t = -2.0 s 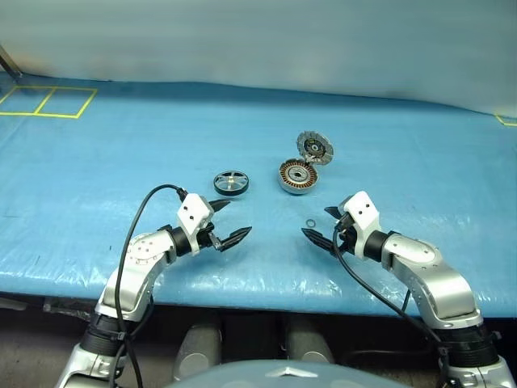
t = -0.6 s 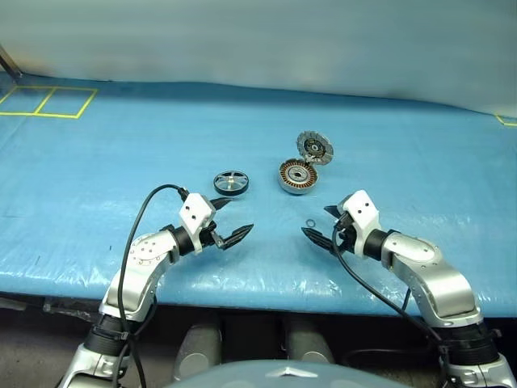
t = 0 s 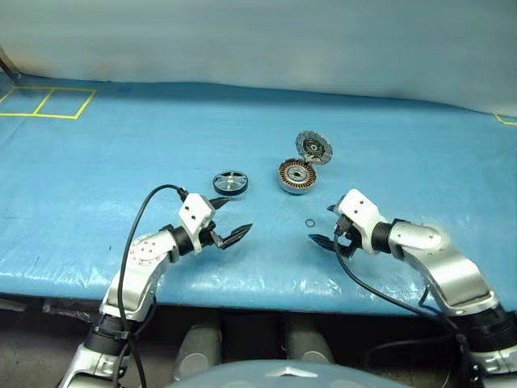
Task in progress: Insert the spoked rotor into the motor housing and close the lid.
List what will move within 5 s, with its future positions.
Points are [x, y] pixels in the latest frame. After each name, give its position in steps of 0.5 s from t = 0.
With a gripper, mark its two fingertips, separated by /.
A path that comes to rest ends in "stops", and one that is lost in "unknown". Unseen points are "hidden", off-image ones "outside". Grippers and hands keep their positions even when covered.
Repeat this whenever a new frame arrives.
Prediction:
motor housing with hinged lid: [303, 164] [303, 164] [303, 164] [303, 164] [303, 164] [303, 164] [303, 167] [278, 196] [265, 211] [261, 214] [260, 214]
left gripper: [231, 199]/[252, 224] [229, 204]/[252, 227] [220, 209]/[245, 232] [220, 208]/[245, 230] [220, 207]/[245, 229] [220, 206]/[244, 229] [214, 209]/[239, 230] [206, 212]/[230, 233] [206, 212]/[231, 234] [209, 211]/[234, 234] [215, 212]/[239, 235]
right gripper: [327, 209]/[308, 235] [298, 175]/[291, 202] [292, 174]/[287, 201] [294, 173]/[290, 200] [297, 171]/[292, 198] [296, 175]/[291, 202] [296, 181]/[292, 195] [279, 214]/[279, 227] [269, 226]/[269, 240] [266, 222]/[263, 241] [295, 214]/[285, 238]

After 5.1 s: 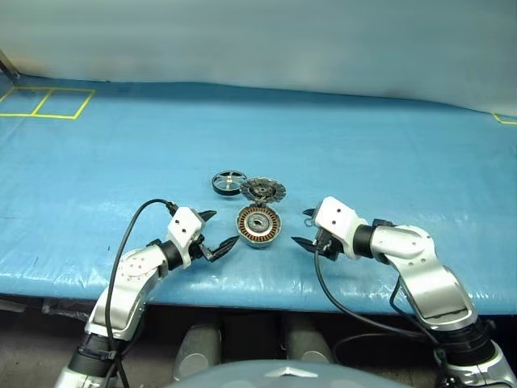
right gripper: [302, 213]/[291, 238] [318, 209]/[300, 224] [290, 210]/[277, 220] [258, 219]/[255, 223] [258, 220]/[255, 223] [257, 217]/[254, 220] [255, 213]/[253, 217] [258, 209]/[256, 212] [313, 201]/[311, 204] [319, 209]/[310, 212] [316, 217]/[301, 223]

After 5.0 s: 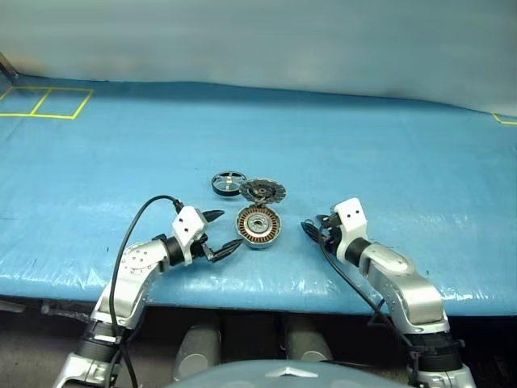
small black ring: [309, 223] [294, 222] [275, 220] [258, 222] stops
left gripper: [225, 212]/[244, 239] [225, 213]/[244, 240] [225, 214]/[244, 241] [225, 215]/[245, 243] [225, 218]/[244, 247] stops
right gripper: [316, 217]/[301, 223] [298, 216]/[287, 223] [277, 215]/[271, 223] [258, 218]/[253, 225] [253, 218]/[249, 224] [255, 219]/[251, 225] [257, 219]/[252, 225] [258, 219]/[253, 225] [258, 218]/[253, 225] [260, 214]/[251, 224] [258, 214]/[254, 219]

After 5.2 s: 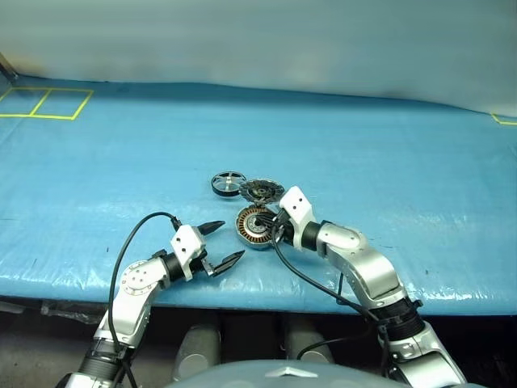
left gripper: [225, 222]/[245, 251] [224, 222]/[243, 250] [224, 221]/[244, 249] [222, 213]/[242, 241] [219, 195]/[237, 222] [215, 177]/[232, 204] [217, 162]/[223, 181] [228, 163]/[225, 176] [234, 166]/[226, 176] [232, 171]/[224, 182] [226, 176]/[218, 187]
right gripper: [258, 214]/[255, 217] [260, 216]/[257, 219] [258, 217]/[255, 220] [257, 216]/[255, 219] [260, 217]/[258, 220] [263, 217]/[261, 221] [272, 224]/[270, 228] [276, 224]/[274, 227] stops

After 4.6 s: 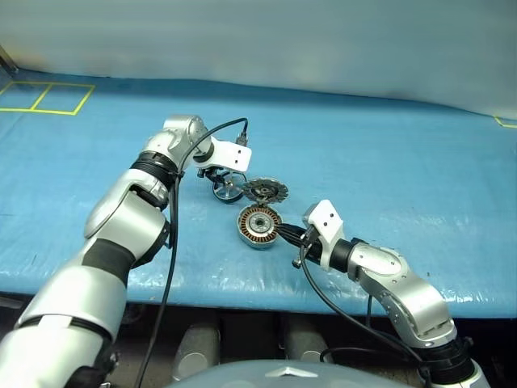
spoked rotor: [229, 187] [227, 187] [224, 193] [217, 193] [209, 192] [210, 194] [209, 197] [208, 197] [209, 198] [211, 198] [207, 200]
left gripper: [232, 172]/[224, 183] [225, 177]/[217, 188] [224, 183]/[220, 190] [217, 184]/[213, 189] [208, 183]/[205, 188] [211, 180]/[206, 184] [213, 184]/[209, 189] [208, 187]/[203, 192] [208, 186]/[203, 192] [205, 191]/[200, 198] [203, 195]/[198, 201]

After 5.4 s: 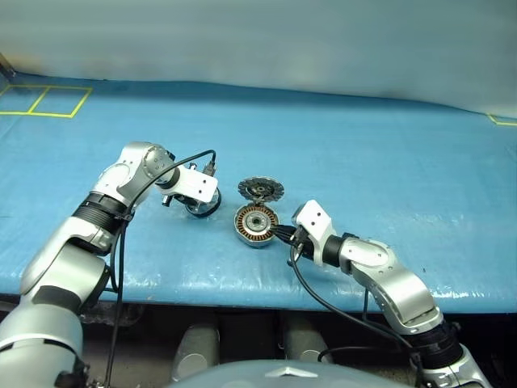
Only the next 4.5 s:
left gripper: [201, 198]/[196, 204] [202, 197]/[198, 203] [205, 195]/[201, 202] [208, 203]/[206, 218] [210, 191]/[203, 209] [212, 174]/[199, 193] [222, 181]/[209, 198] [214, 190]/[202, 205] [211, 195]/[198, 209] [211, 199]/[200, 211]
right gripper: [271, 226]/[269, 229] [271, 226]/[269, 229] [277, 218]/[275, 221] [289, 217]/[287, 220] stops

